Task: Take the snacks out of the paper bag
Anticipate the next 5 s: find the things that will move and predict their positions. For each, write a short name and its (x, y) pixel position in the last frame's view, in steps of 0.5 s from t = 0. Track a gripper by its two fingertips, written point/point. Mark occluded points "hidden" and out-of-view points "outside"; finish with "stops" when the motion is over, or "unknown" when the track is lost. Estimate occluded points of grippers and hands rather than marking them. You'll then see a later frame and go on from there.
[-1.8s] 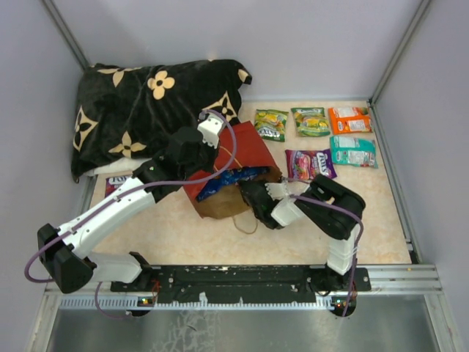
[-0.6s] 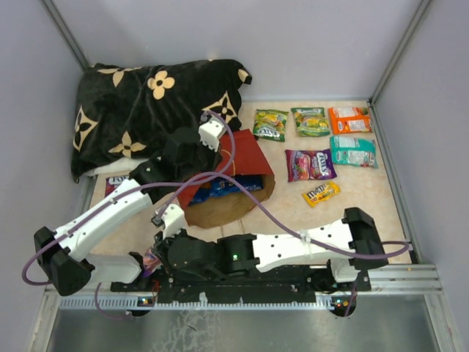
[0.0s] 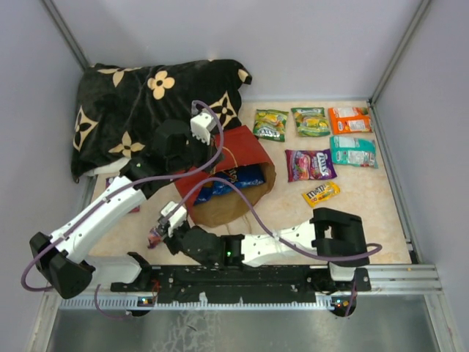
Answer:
red paper bag: (226, 176) (224, 175) (222, 175) (222, 175) (223, 173) (232, 164) (234, 163) (232, 167) (231, 169) stops
purple snack packet with white labels: (158, 236) (158, 227) (155, 221) (157, 218) (150, 218) (163, 197) (171, 180) stops
blue Doritos bag: (227, 177) (226, 175) (225, 175) (225, 175) (229, 173) (234, 166) (234, 166) (232, 169) stops
robot's left gripper: (224, 156)/(224, 156) (219, 152)/(219, 152) (215, 150)/(215, 150) (216, 150)/(216, 150) (218, 152)/(218, 152) stops
robot's right gripper: (156, 229)/(156, 229) (157, 217)/(157, 217) (149, 217)/(150, 217) (153, 229)/(153, 229) (164, 234)/(164, 234) (177, 219)/(177, 219) (163, 195)/(175, 198) (171, 211)/(189, 207) (178, 205)/(191, 201) (177, 235)/(188, 216) (183, 229)/(178, 211)

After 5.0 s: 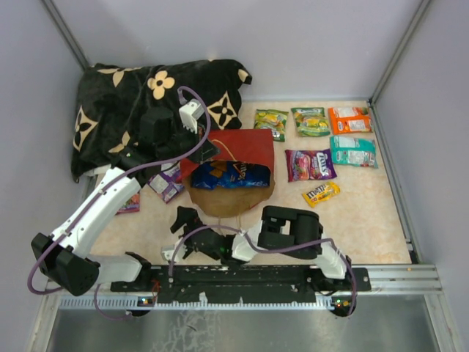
purple snack packet with white labels: (169, 181) (168, 181) (168, 181) (168, 181) (167, 180) (165, 181) (163, 184) (161, 186) (156, 190) stops
blue Doritos bag: (230, 172) (230, 172) (230, 172) (229, 172) (229, 172) (229, 173) (228, 173) (227, 174) (224, 177) (220, 177) (220, 177)
robot's left gripper: (220, 151)/(220, 151) (220, 151)/(220, 151) (219, 150)/(219, 150) (218, 149)/(218, 149) (217, 149)/(217, 149) (217, 149)/(217, 149) (216, 148)/(216, 148) (215, 147)/(215, 147) (212, 145)/(212, 145) (209, 144)/(209, 144) (208, 142)/(208, 142)
robot's right gripper: (183, 226)/(178, 208) (178, 206)/(173, 197) (174, 202)/(174, 202) (163, 221)/(161, 213) (178, 205)/(174, 191) (173, 196)/(171, 192) (173, 201)/(173, 201) (161, 205)/(161, 205) (153, 198)/(153, 198) (149, 199)/(149, 198) (155, 195)/(155, 194)

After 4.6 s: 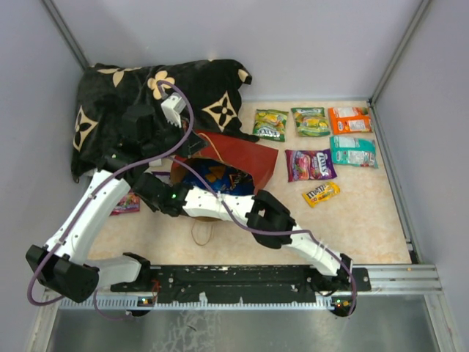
red paper bag: (222, 173) (223, 172) (224, 172) (225, 171) (223, 172) (222, 175) (242, 179) (245, 183) (247, 181) stops
blue Doritos bag: (219, 177) (220, 177) (222, 176) (223, 175) (223, 174) (218, 179) (246, 184) (248, 186) (251, 183) stops
robot's left gripper: (208, 143)/(208, 143) (208, 141)/(208, 141) (208, 141)/(208, 141) (208, 141)/(208, 141) (209, 141)/(209, 141) (209, 146)/(209, 146) (237, 160)/(237, 160) (247, 160)/(247, 160) (251, 157)/(251, 157) stops
robot's right gripper: (152, 198)/(152, 198) (152, 195)/(154, 194) (147, 216)/(167, 200) (151, 197)/(166, 188) (169, 225)/(187, 207) (206, 209)/(219, 198) (219, 219)/(231, 227) (272, 210)/(286, 219) (239, 189)/(251, 196) (249, 189)/(260, 199) (248, 190)/(248, 190)

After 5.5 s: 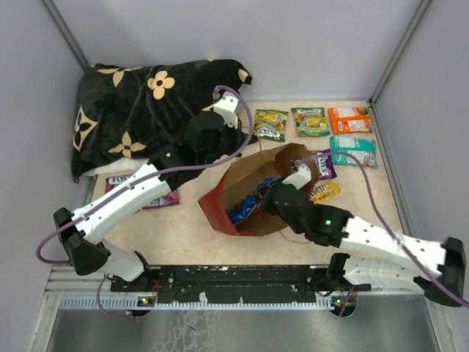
red paper bag: (258, 191) (253, 190) (233, 181) (220, 162) (218, 163) (220, 168) (237, 174) (272, 182) (277, 181) (274, 179) (273, 179)
blue Doritos bag: (253, 199) (249, 184) (230, 167) (294, 142) (268, 142) (270, 136) (277, 111) (273, 109) (234, 115) (187, 121) (169, 153)
robot's left gripper: (245, 135)/(245, 135) (236, 130)/(236, 130) (217, 127)/(217, 127) (181, 121)/(181, 121) (168, 132)/(168, 132) (174, 142)/(174, 142) (199, 158)/(199, 158) (228, 171)/(233, 168) (214, 163)/(236, 160) (177, 173)/(202, 173) (140, 169)/(165, 166)
robot's right gripper: (252, 191)/(252, 191) (247, 177)/(248, 177) (236, 148)/(237, 147) (298, 106)/(299, 106) (271, 140)/(271, 140) (271, 105)/(271, 105) (279, 79)/(279, 79) (276, 82)/(276, 82) (239, 71)/(239, 71) (182, 93)/(182, 93) (155, 121)/(155, 121)

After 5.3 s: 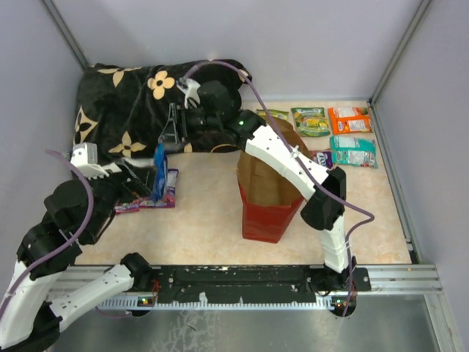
red paper bag: (273, 179) (271, 179) (271, 179) (271, 179) (271, 179) (271, 179) (274, 179) (270, 178) (259, 179) (249, 179) (246, 174)
blue Doritos bag: (160, 172) (191, 186) (193, 186) (193, 186) (193, 187) (193, 186) (203, 182) (201, 184) stops
robot's left gripper: (131, 172)/(157, 167) (158, 177)/(186, 174) (174, 191)/(196, 187) (198, 194)/(216, 190) (201, 191)/(219, 186) (198, 190)/(215, 189) (213, 185)/(215, 185) (208, 188)/(213, 188) (192, 167)/(215, 166) (190, 163)/(213, 163) (189, 143)/(213, 142)
robot's right gripper: (159, 141)/(169, 139) (186, 110)/(212, 102) (271, 132)/(297, 122) (290, 158)/(317, 157) (291, 171)/(317, 174) (289, 174)/(315, 177) (287, 175)/(313, 177) (284, 176)/(306, 177) (287, 169)/(293, 169) (273, 161)/(276, 161) (266, 154)/(275, 155)

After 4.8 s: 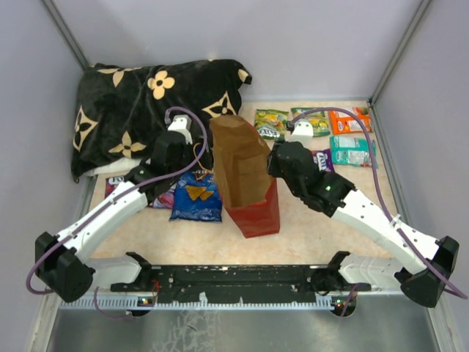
robot's left gripper: (189, 155)/(213, 155) (188, 138)/(212, 138) (179, 149)/(204, 151) (175, 172)/(198, 175) (171, 171)/(194, 173) (155, 175)/(180, 172) (154, 187)/(175, 179) (160, 181)/(179, 171) (152, 169)/(172, 158) (151, 162)/(171, 153) (153, 161)/(173, 154)
robot's right gripper: (268, 156)/(273, 156) (258, 155)/(287, 157) (261, 130)/(293, 129) (254, 133)/(285, 130) (263, 125)/(292, 124) (303, 103)/(327, 112) (322, 128)/(336, 145) (302, 156)/(323, 167) (301, 160)/(323, 168) (297, 158)/(318, 166) (295, 151)/(316, 160)

